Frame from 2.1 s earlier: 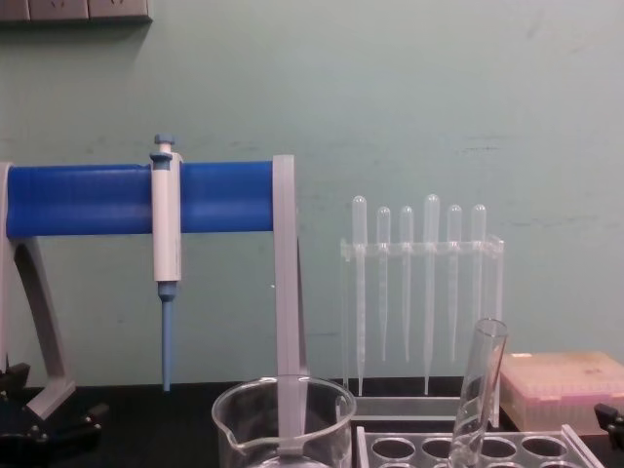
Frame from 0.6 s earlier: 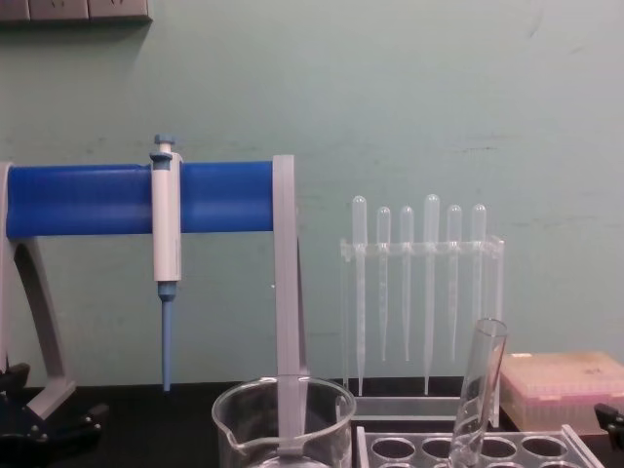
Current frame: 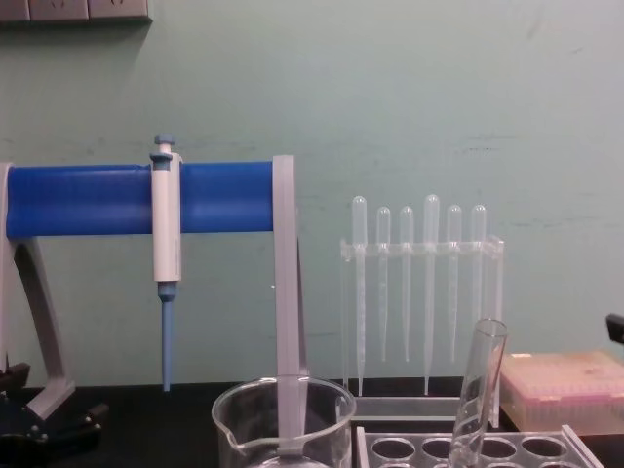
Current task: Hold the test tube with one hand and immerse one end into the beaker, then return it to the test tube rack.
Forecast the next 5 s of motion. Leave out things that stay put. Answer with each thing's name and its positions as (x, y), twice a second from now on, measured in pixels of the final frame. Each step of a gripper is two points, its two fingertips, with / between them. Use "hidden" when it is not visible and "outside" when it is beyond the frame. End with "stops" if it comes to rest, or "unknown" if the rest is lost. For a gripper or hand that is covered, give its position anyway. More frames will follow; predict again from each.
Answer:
glass test tube: (468, 442) (468, 442) (468, 442) (468, 442) (468, 442) (468, 442) (470, 441) (471, 432) (471, 404) (470, 322) (467, 271)
robot's right gripper: (616, 329)/outside (616, 390)/outside (569, 446)/(596, 369) (493, 425)/(529, 366) (447, 418)/(489, 363) (447, 417)/(487, 364) (457, 401)/(478, 373) (467, 394)/(477, 380) (466, 357)/(475, 344) (462, 267)/(470, 256) (458, 214)/(465, 206)

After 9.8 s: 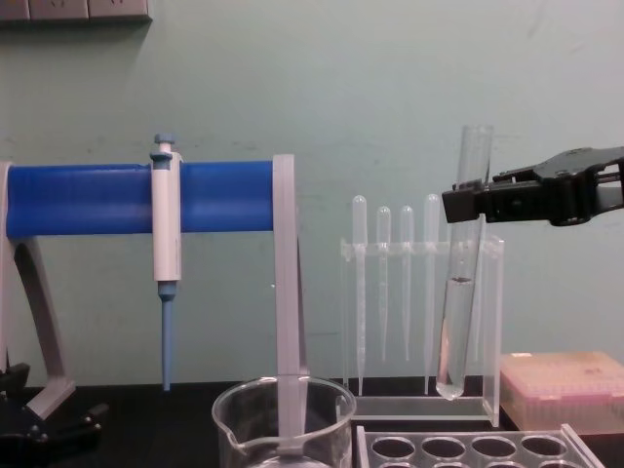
glass test tube: (463, 262) (463, 262) (463, 262) (463, 262) (463, 262) (457, 254) (414, 225) (336, 252) (299, 307) (297, 372) (300, 403)
robot's right gripper: (455, 210)/(462, 202) (455, 210)/(462, 202) (455, 210)/(462, 202) (455, 210)/(462, 202) (455, 210)/(462, 202) (455, 210)/(462, 202) (406, 149)/(414, 143) (305, 163)/(314, 158) (286, 252)/(296, 245) (280, 328)/(290, 317) (282, 355)/(292, 343)

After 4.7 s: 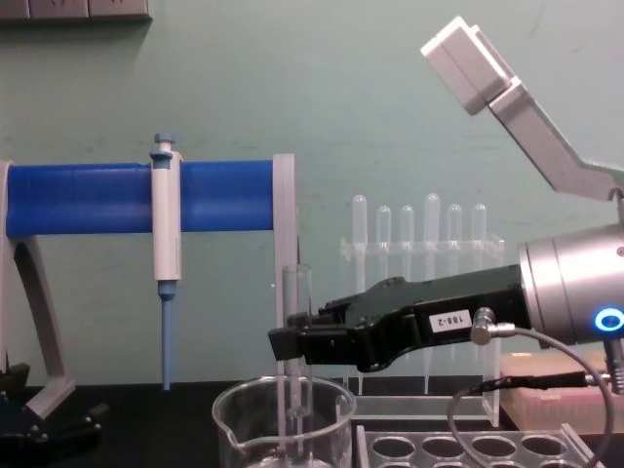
glass test tube: (298, 395) (301, 408) (302, 415) stops
robot's right gripper: (282, 344)/(292, 332) (281, 362)/(292, 350) stops

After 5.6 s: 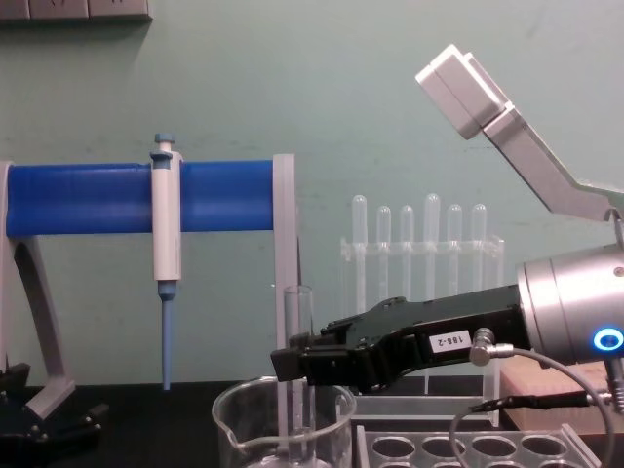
glass test tube: (301, 413) (301, 413) (301, 413) (301, 413) (301, 413) (301, 413) (297, 400) (295, 305) (354, 217) (426, 225) (440, 269)
robot's right gripper: (284, 366)/(294, 353) (284, 366)/(295, 353) (284, 366)/(295, 353) (284, 365)/(294, 353) (284, 366)/(294, 353) (284, 366)/(295, 353) (283, 365)/(294, 353) (271, 250)/(282, 241) (333, 133)/(344, 126) (436, 180)/(445, 173) (451, 238)/(460, 229)

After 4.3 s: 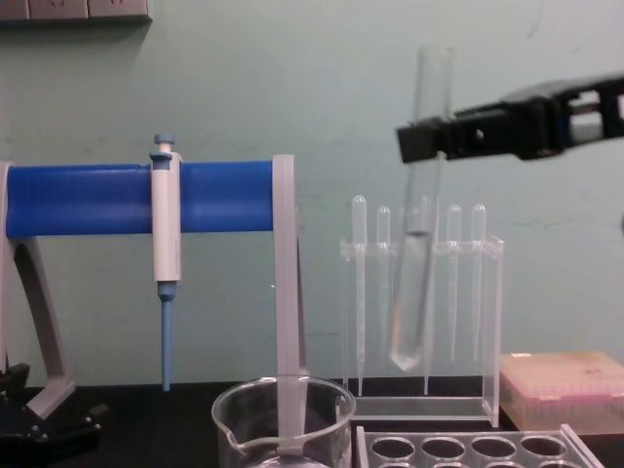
glass test tube: (420, 208) (435, 252) (449, 295) (463, 339) (457, 380) (457, 400) (461, 416) (473, 436) stops
robot's right gripper: (406, 147)/(415, 140) (449, 217)/(458, 209) (453, 259)/(462, 250) (453, 285)/(463, 276) (443, 327)/(453, 317) (444, 362)/(454, 351) (444, 364)/(454, 353) (432, 373)/(458, 344) (440, 245)/(489, 215) (543, 213)/(622, 192) (569, 265)/outside

